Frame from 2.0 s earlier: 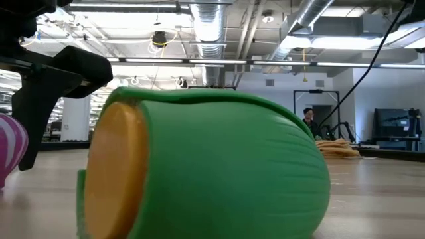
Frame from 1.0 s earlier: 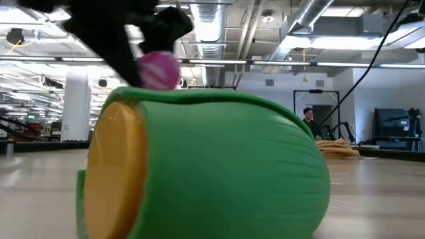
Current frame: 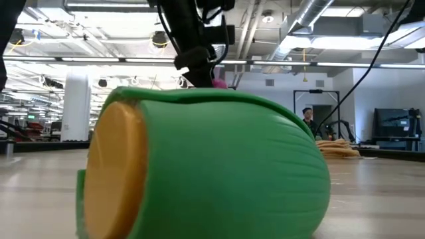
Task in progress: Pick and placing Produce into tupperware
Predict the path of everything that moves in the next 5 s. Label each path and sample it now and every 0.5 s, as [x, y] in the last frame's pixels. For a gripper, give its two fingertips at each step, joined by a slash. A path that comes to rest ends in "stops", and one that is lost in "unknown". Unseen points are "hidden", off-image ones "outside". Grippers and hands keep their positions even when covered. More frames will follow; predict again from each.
robot's left gripper: [216, 95]/[214, 101] [223, 100]/[224, 102] [222, 123]/[223, 127] [221, 124]/[222, 128] [220, 118]/[220, 121] [226, 78]/[225, 75] [207, 14]/outside outside outside outside outside
robot's right gripper: outside/[417, 14] outside/[412, 15] outside/[419, 15] outside/[415, 17] outside/[409, 17] outside/[399, 22] outside/[380, 28] outside/[346, 14] outside outside/[269, 6] outside/[203, 56]

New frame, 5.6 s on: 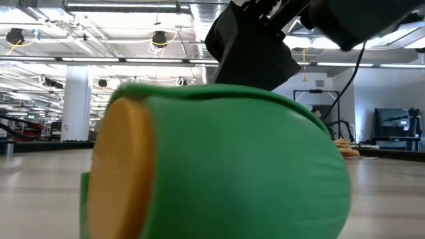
toy corn in green husk: [216, 171] [267, 169] [276, 170] [254, 170] [238, 168] [226, 164] [209, 147] [185, 81] [179, 36] [199, 21] [242, 41]
robot's right gripper: [343, 13]/[221, 104] [374, 105]/[227, 145] [346, 149]/[227, 168] [373, 195]/[266, 192] [326, 189]/[264, 192] [286, 184]/[250, 187] [253, 158]/[233, 169] [210, 88]/[205, 116] [183, 27]/[189, 57] [197, 24]/[207, 46] [239, 46]/[248, 60]

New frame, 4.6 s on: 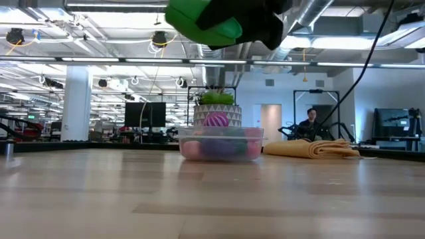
toy corn in green husk: [203, 19] [252, 47] [252, 75] [238, 90] [218, 108] [218, 114] [218, 121] [219, 124] [220, 125] stops
robot's right gripper: [203, 25]/[212, 46] [246, 52]/[256, 65] [245, 81]/[256, 90] [230, 99]/[241, 108] [214, 114]/[224, 122] [216, 121]/[226, 129] [215, 120]/[226, 129] [229, 112]/[238, 121] [237, 65]/[245, 82] [266, 15]/[267, 37] outside/[305, 22]

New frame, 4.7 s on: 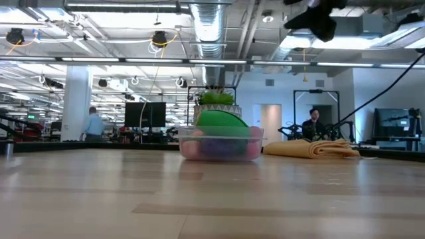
robot's left gripper: outside outside outside outside outside outside outside outside outside [142, 13]/outside [128, 18]/outside
robot's right gripper: [285, 2]/[285, 27] [317, 0]/[311, 24] [318, 2]/[310, 23] [308, 5]/[303, 23] outside outside outside outside outside outside/[342, 4] outside/[338, 14]

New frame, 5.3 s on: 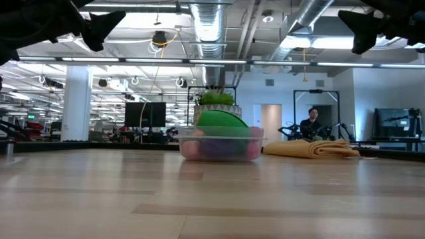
robot's left gripper: [125, 12]/outside outside outside outside [103, 0]/outside [115, 35]/[102, 14] [112, 45]/[88, 28] [112, 58]/[91, 42] stops
robot's right gripper: outside/[338, 14] outside/[338, 16] outside/[338, 16] outside/[338, 16] outside/[338, 17] outside/[338, 17] outside/[339, 13] outside/[340, 17] [361, 2]/[339, 23] [356, 28]/[335, 45] [348, 49]/[332, 61]

